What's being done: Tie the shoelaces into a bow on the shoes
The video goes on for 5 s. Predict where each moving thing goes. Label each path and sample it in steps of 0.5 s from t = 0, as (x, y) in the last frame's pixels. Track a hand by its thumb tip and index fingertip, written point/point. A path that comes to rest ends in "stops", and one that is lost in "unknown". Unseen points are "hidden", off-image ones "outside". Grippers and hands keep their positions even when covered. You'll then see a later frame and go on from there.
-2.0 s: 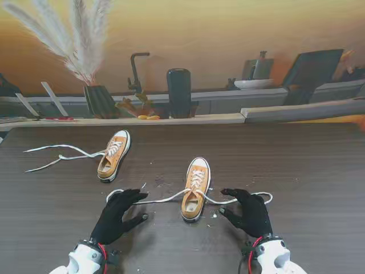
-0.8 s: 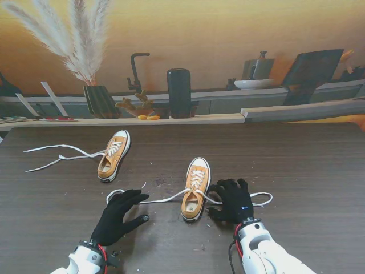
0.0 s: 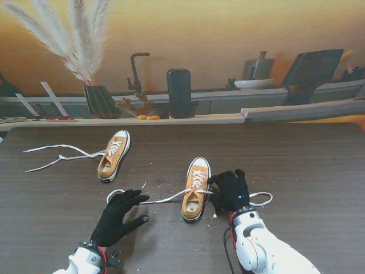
white shoelace: (191, 194) (191, 195) (190, 192) (192, 194) (193, 195) (193, 195) (193, 195) (193, 195) (193, 195) (192, 191) (194, 186)
left black-gloved robot hand: (148, 218)/(149, 197) (148, 218)/(149, 197) (149, 218)/(150, 197) (157, 215)/(156, 194) (165, 212)/(161, 190) (190, 215)/(185, 194) (192, 210)/(189, 196) (192, 205)/(191, 192) (193, 200)/(193, 188) (188, 191)/(186, 183) (190, 176)/(186, 173)
right black-gloved robot hand: (210, 195)/(208, 182) (216, 200)/(214, 194) (216, 184)/(218, 179) (211, 186)/(211, 181) (206, 187)/(204, 183) (204, 188)/(202, 184) (203, 189)/(201, 184) (204, 191)/(202, 186) (205, 192)/(202, 188) (205, 192)/(202, 188) (205, 184)/(202, 179)

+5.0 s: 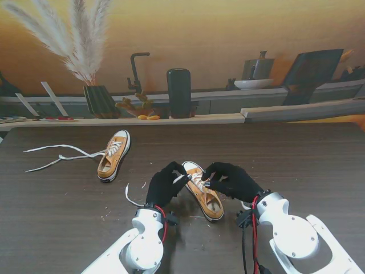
white shoelace: (194, 186) (197, 184) (199, 184) (201, 183) (200, 183) (200, 183) (200, 182) (200, 180) (197, 182) (195, 180) (193, 178)
left black-gloved robot hand: (190, 176)/(186, 173) (188, 164)/(187, 158) (194, 180)/(200, 164) (213, 187)/(206, 171) (208, 182)/(205, 172) (203, 179)/(203, 172) (202, 180)/(201, 173) (200, 181)/(201, 172) (185, 180)/(188, 171) (183, 169)/(186, 159) (184, 155)/(186, 145)
right black-gloved robot hand: (205, 184)/(202, 179) (206, 179)/(200, 168) (206, 172)/(198, 160) (205, 172)/(197, 162) (214, 175)/(206, 172) (221, 177)/(211, 177) (218, 180)/(207, 161) (216, 176)/(210, 152) (210, 171)/(215, 144) (212, 163)/(214, 149) (210, 156)/(212, 151)

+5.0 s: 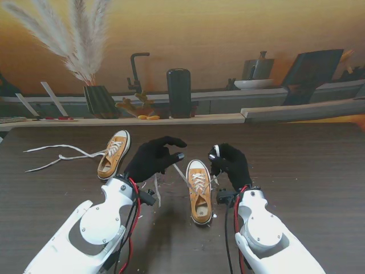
white shoelace: (193, 178) (194, 168) (193, 164) (195, 167) (197, 169) (198, 171) stops
left black-gloved robot hand: (184, 155)/(186, 145) (192, 132)/(194, 123) (202, 121)/(203, 111) (211, 126)/(213, 116) (221, 132)/(223, 121) (229, 140)/(230, 127) (204, 148)/(207, 136) (179, 156)/(183, 145) (180, 158)/(186, 147) (187, 159)/(194, 148) (192, 158)/(200, 149)
right black-gloved robot hand: (210, 156)/(212, 151) (202, 155)/(195, 151) (192, 165)/(186, 157) (192, 167)/(187, 159) (192, 169)/(189, 160) (192, 171)/(189, 162) (192, 168)/(190, 160) (191, 165)/(191, 158) (192, 167)/(189, 161) (193, 170)/(187, 164) (195, 172)/(185, 166)

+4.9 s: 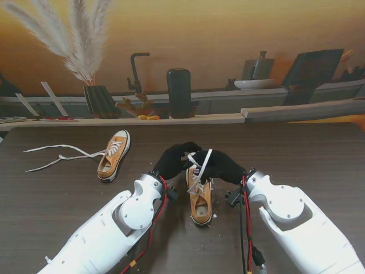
white shoelace: (199, 173) (199, 171) (200, 170) (201, 169) (201, 169) (200, 167) (200, 168) (199, 169) (198, 177) (200, 180) (204, 181)
left black-gloved robot hand: (193, 159)/(201, 149) (190, 153)/(195, 146) (189, 150)/(191, 146) (188, 151)/(190, 147) (187, 151)/(189, 147) (185, 152)/(187, 148) (181, 157)/(183, 152) (178, 163)/(179, 156) (181, 186)/(183, 179) (187, 204)/(189, 191) (194, 218)/(197, 197)
right black-gloved robot hand: (194, 172)/(185, 167) (199, 171)/(188, 163) (207, 172)/(191, 159) (213, 173)/(193, 155) (210, 171)/(192, 154) (206, 160)/(193, 149) (201, 152)/(192, 146) (198, 149)/(190, 144) (196, 146)/(190, 142) (195, 145)/(190, 141) (194, 144)/(189, 141)

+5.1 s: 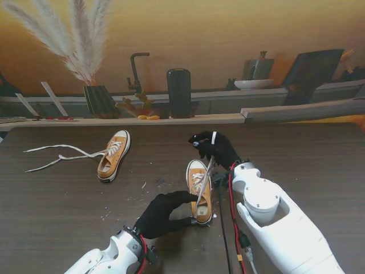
white shoelace: (204, 182) (204, 182) (204, 182) (202, 183) (201, 183) (201, 183) (200, 183) (199, 182) (197, 181) (197, 180) (195, 178)
left black-gloved robot hand: (196, 221)/(198, 198) (188, 236)/(195, 220) (178, 213)/(177, 194) (190, 201)/(184, 179) (203, 199)/(196, 180) (208, 199)/(198, 184) (207, 198)/(198, 186) (200, 191)/(192, 186) (197, 188)/(190, 186) (190, 190)/(193, 181) (184, 186)/(187, 177)
right black-gloved robot hand: (194, 144)/(189, 140) (194, 143)/(189, 140) (194, 145)/(189, 141) (189, 148)/(185, 143) (187, 150)/(183, 145) (186, 152)/(182, 146) (185, 153)/(181, 148) (185, 154)/(181, 149) (182, 156)/(179, 151) (182, 158)/(178, 153) (182, 160)/(178, 155)

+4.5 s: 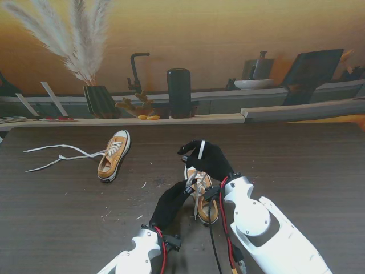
white shoelace: (197, 180) (195, 178) (194, 177) (193, 176) (192, 176) (191, 174) (190, 174) (189, 173) (188, 174) (188, 178) (192, 183)
left black-gloved robot hand: (190, 190)/(193, 181) (184, 186)/(186, 177) (178, 182)/(180, 173) (174, 178)/(177, 171) (172, 172)/(176, 169) (168, 168)/(171, 165) (163, 166)/(165, 162) (156, 164)/(158, 161) (152, 164)/(152, 160) (147, 166)/(145, 162) (144, 174)/(140, 168)
right black-gloved robot hand: (182, 158)/(178, 153) (182, 160)/(178, 155) (182, 163)/(177, 157) (182, 164)/(178, 159) (186, 166)/(181, 161) (192, 166)/(186, 162) (200, 163)/(193, 163) (211, 159)/(202, 164) (219, 156)/(210, 166) (220, 160)/(219, 168) (229, 164)/(230, 172)

